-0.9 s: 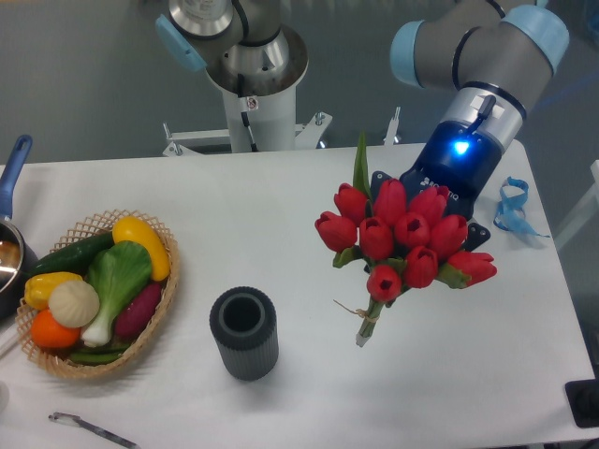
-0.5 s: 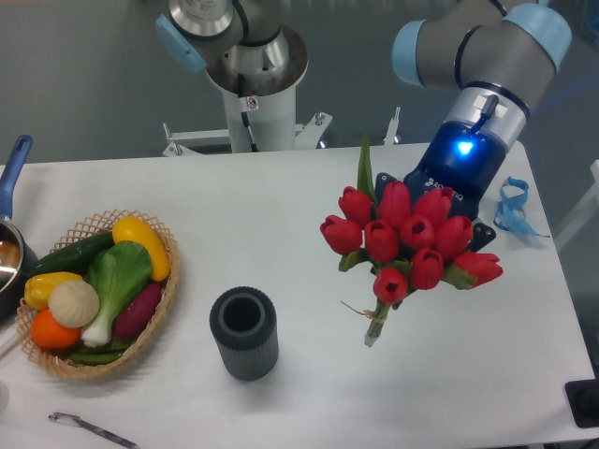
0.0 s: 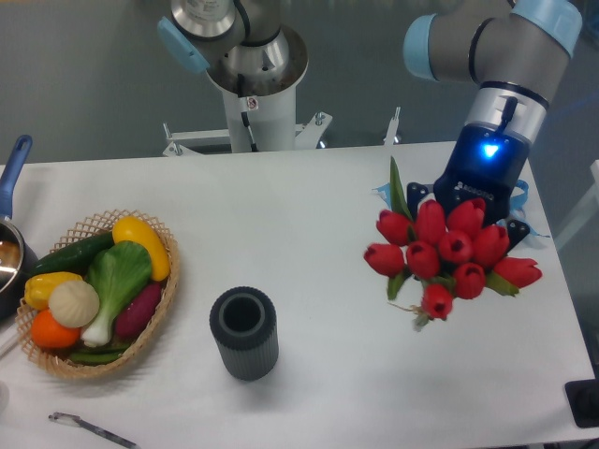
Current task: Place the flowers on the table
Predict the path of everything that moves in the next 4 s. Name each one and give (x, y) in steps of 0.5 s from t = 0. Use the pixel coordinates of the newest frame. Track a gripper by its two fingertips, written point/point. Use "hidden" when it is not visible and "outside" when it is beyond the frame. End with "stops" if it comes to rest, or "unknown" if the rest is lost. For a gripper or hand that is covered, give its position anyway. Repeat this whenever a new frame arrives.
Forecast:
red tulip bouquet: (446, 254) (471, 270) (435, 287) (411, 305) (402, 319) (398, 329) (395, 337) stops
gripper: (458, 300)/(426, 287) (493, 291)/(461, 284) (464, 290)/(440, 283) (439, 291)/(420, 280) (427, 311)/(411, 300) (442, 325)/(406, 300) (482, 309)/(430, 286) (509, 257)/(463, 227) (504, 258)/(459, 228)

